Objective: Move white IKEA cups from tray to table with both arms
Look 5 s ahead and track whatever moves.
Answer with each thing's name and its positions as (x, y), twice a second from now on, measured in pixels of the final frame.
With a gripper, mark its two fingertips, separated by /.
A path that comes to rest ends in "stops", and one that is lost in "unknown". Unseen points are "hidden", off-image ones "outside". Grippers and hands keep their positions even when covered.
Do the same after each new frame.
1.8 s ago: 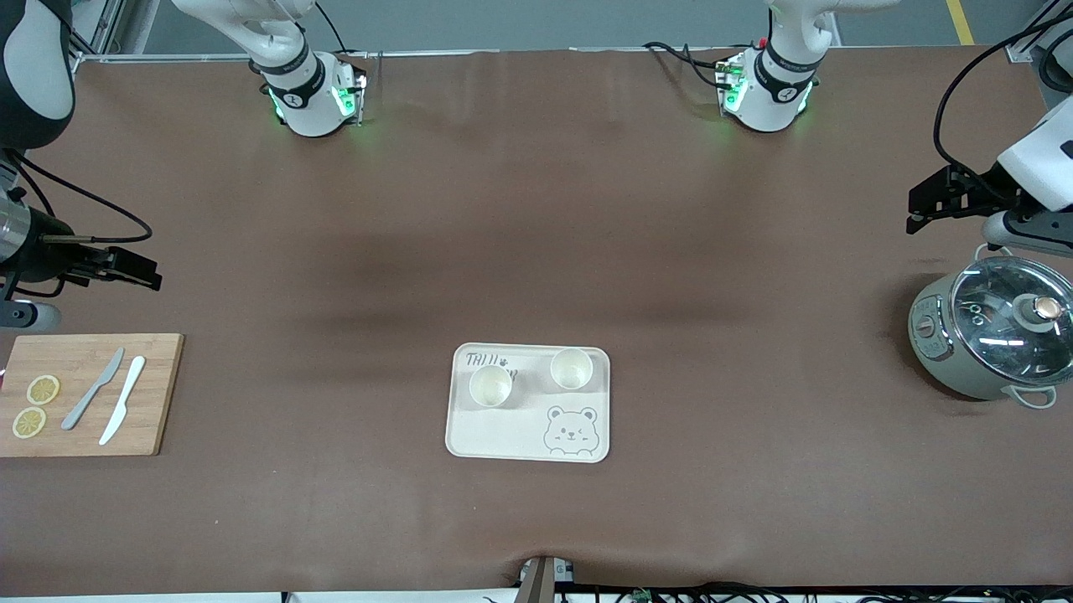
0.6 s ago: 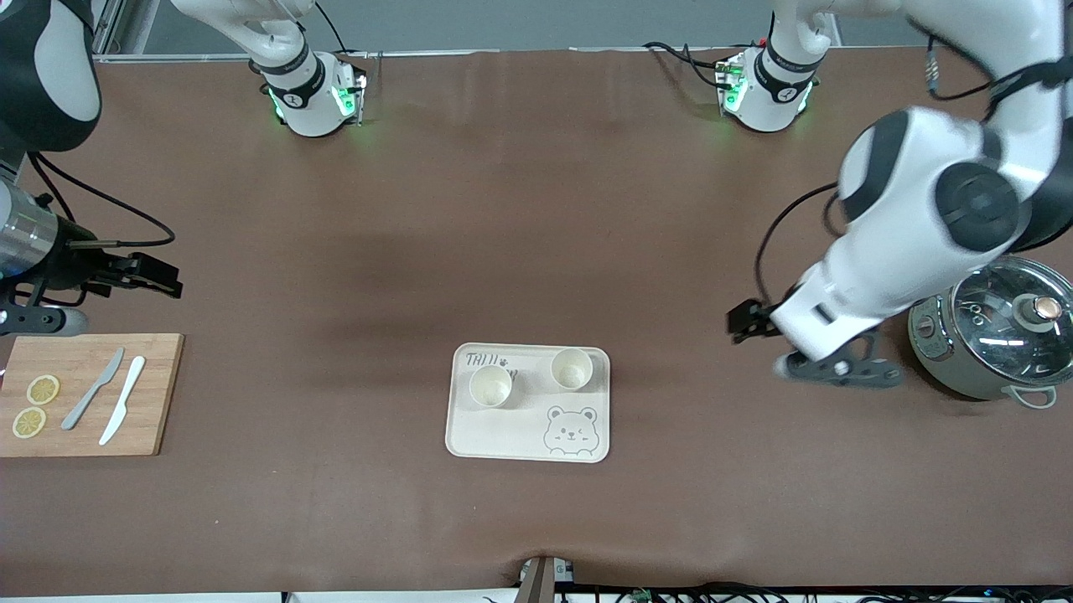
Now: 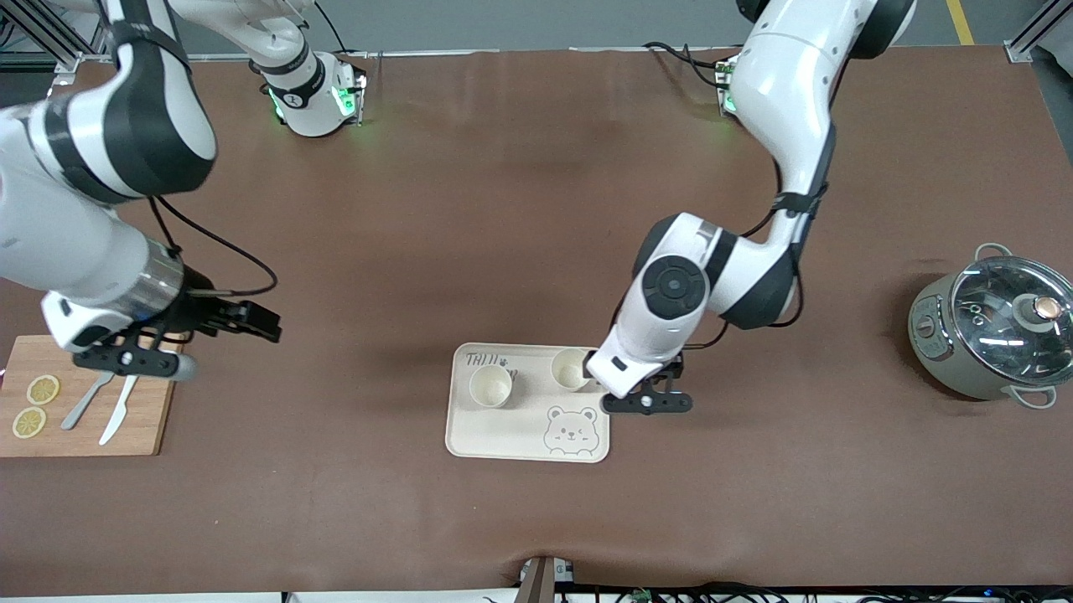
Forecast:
white cup: (572, 368) (572, 368) hidden hidden (572, 368) (572, 368) (579, 371) (633, 368) (737, 348) (806, 307) (811, 292)
robot's left gripper: (601, 379)/(653, 379) (574, 383)/(623, 382) (562, 378)/(609, 376) (563, 376)/(609, 374) (568, 376)/(614, 373) (576, 371)/(593, 369) (585, 370)/(586, 370) (648, 372)/(650, 371) (757, 357)/(759, 356) (831, 307)/(833, 307) (829, 296)/(831, 296)
robot's right gripper: (219, 330)/(276, 335) (289, 358)/(342, 364) (361, 359)/(411, 368) (406, 364)/(453, 373) (425, 369)/(472, 377) (443, 374)/(488, 381) (449, 375)/(493, 382) (448, 376)/(492, 382) (452, 378)/(495, 383) (462, 381)/(487, 384) (472, 385)/(474, 385)

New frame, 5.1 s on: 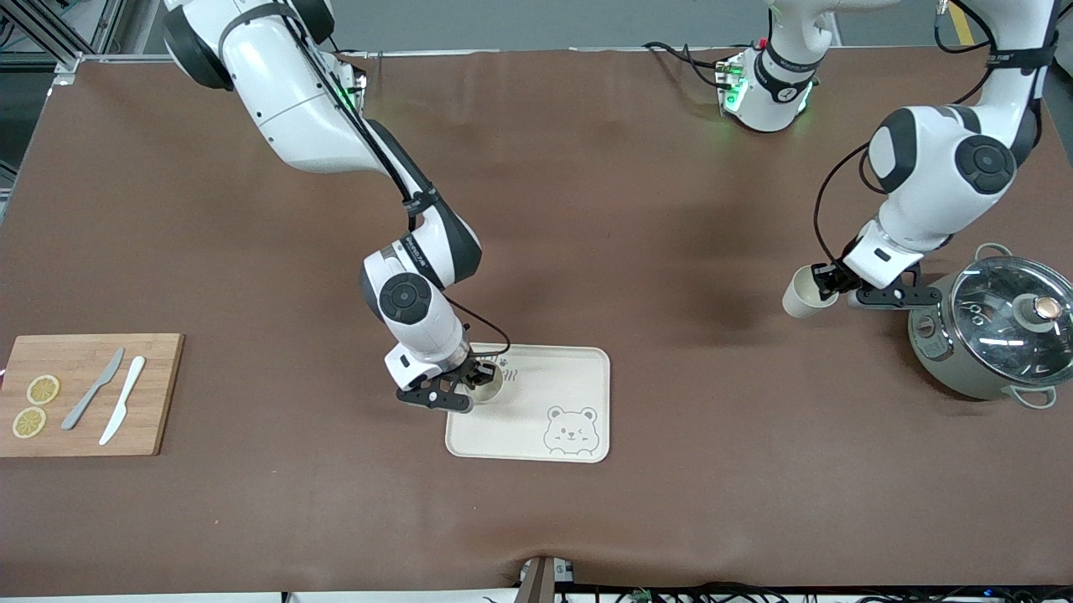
white cup: (485, 384) (460, 381) (426, 377) (354, 369) (282, 361) (254, 362) (267, 370) stops
robot's left gripper: (824, 297)/(826, 297) (814, 293)/(815, 293) (809, 289)/(810, 289) (809, 294)/(811, 294) (807, 298)/(808, 298) (800, 300)/(819, 301) (797, 305)/(841, 308) (808, 304)/(853, 306) (834, 304)/(884, 302) (856, 305)/(908, 301) (857, 286)/(914, 283)
robot's right gripper: (472, 385)/(473, 385) (471, 389)/(473, 389) (411, 375)/(413, 375) (310, 356)/(312, 356) (249, 357)/(251, 357) (238, 370)/(240, 370) (260, 380)/(261, 379) (263, 381)/(264, 381) (249, 384)/(276, 378) (236, 384)/(280, 372) (184, 361)/(233, 348)

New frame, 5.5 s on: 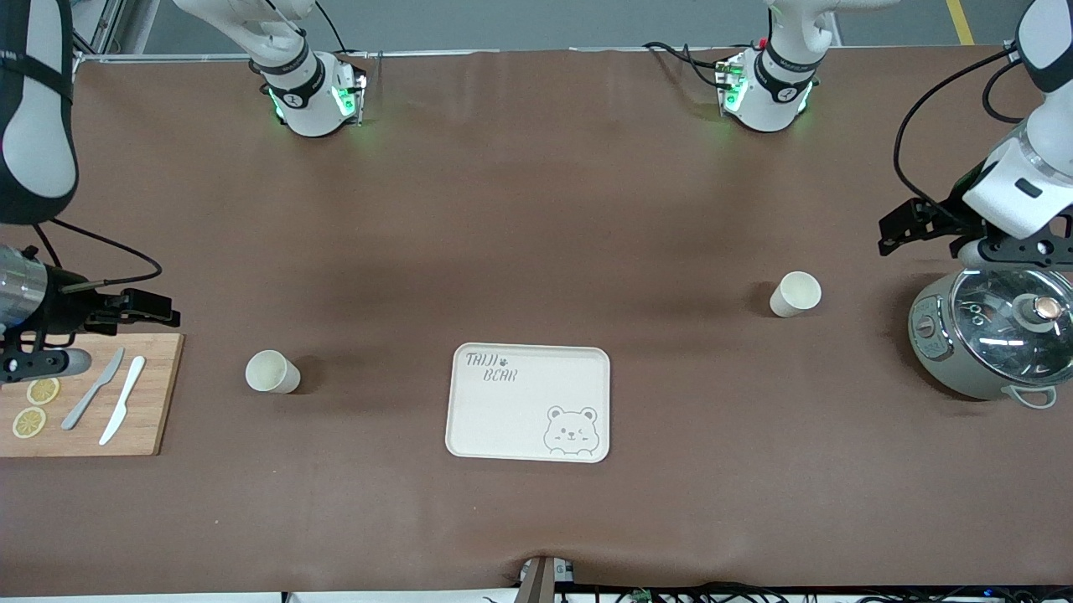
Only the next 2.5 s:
robot's left gripper: (883, 252)/(948, 253) (879, 225)/(948, 230) (916, 202)/(991, 206) stops
robot's right gripper: (119, 329)/(177, 320) (110, 300)/(171, 295) (56, 266)/(123, 264) (62, 269)/(129, 266) stops

